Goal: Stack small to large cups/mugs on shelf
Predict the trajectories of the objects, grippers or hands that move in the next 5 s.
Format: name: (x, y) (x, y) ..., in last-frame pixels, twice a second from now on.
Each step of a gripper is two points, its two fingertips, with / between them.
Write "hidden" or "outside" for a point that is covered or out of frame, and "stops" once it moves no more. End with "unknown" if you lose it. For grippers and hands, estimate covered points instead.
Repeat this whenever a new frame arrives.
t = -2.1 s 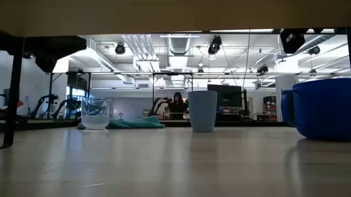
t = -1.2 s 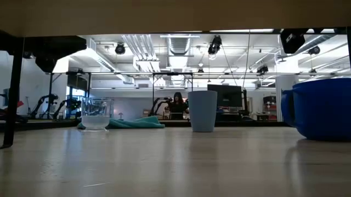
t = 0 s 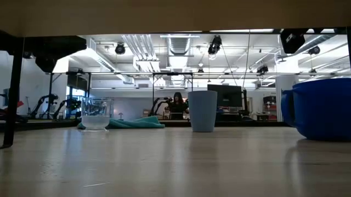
left gripper: (86, 43)/(86, 47) (86, 43)/(86, 47) outside outside outside outside outside outside (99, 40)/(97, 40) (108, 46)/(108, 45) (120, 57)/(123, 53)

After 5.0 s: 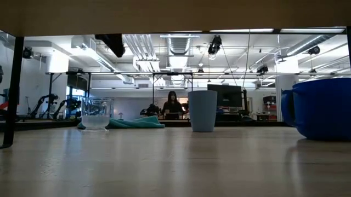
left gripper: (120, 57)/(123, 53) (128, 60)/(131, 57) (116, 68)/(117, 65) (102, 79)/(104, 76) (102, 89)/(104, 86) (102, 95)/(104, 93) (104, 96)/(106, 94) (101, 98)/(104, 98) (103, 101)/(106, 100) (103, 102)/(105, 101) (103, 105)/(105, 104)

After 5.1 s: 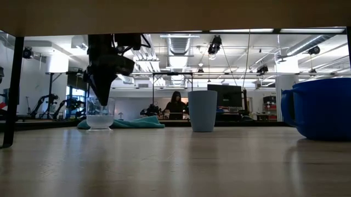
clear glass cup: (101, 114) (99, 83) hidden hidden hidden hidden hidden hidden hidden hidden hidden
left gripper: (104, 106)/(105, 105) (100, 70)/(101, 68) outside outside outside outside outside outside outside outside outside

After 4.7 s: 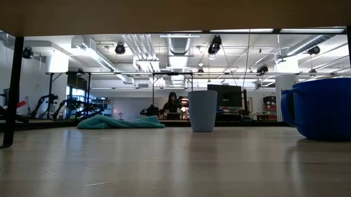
large dark blue mug: (324, 109) (324, 109) (324, 109) (324, 109) (324, 109) (324, 109) (324, 109) (325, 109) (324, 109) (304, 73) (276, 38)
right gripper: outside outside outside outside outside outside (350, 76)/(347, 74) (350, 89)/(343, 88) (346, 92)/(341, 91) (320, 58)/(316, 57) (306, 39)/(303, 39)

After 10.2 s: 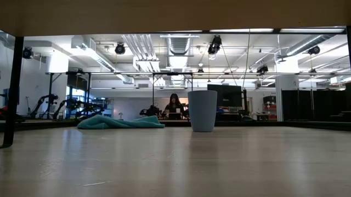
light blue cup: (202, 111) (202, 111) (202, 111) (202, 111) (202, 111) (202, 111) (202, 111) (202, 111) (203, 111) (207, 111) (229, 85)
right gripper: outside outside outside outside outside (206, 62)/(204, 60) (204, 79)/(202, 78) (202, 85)/(201, 83) (206, 92)/(205, 92) (208, 96)/(207, 96) (228, 67)/(227, 66)

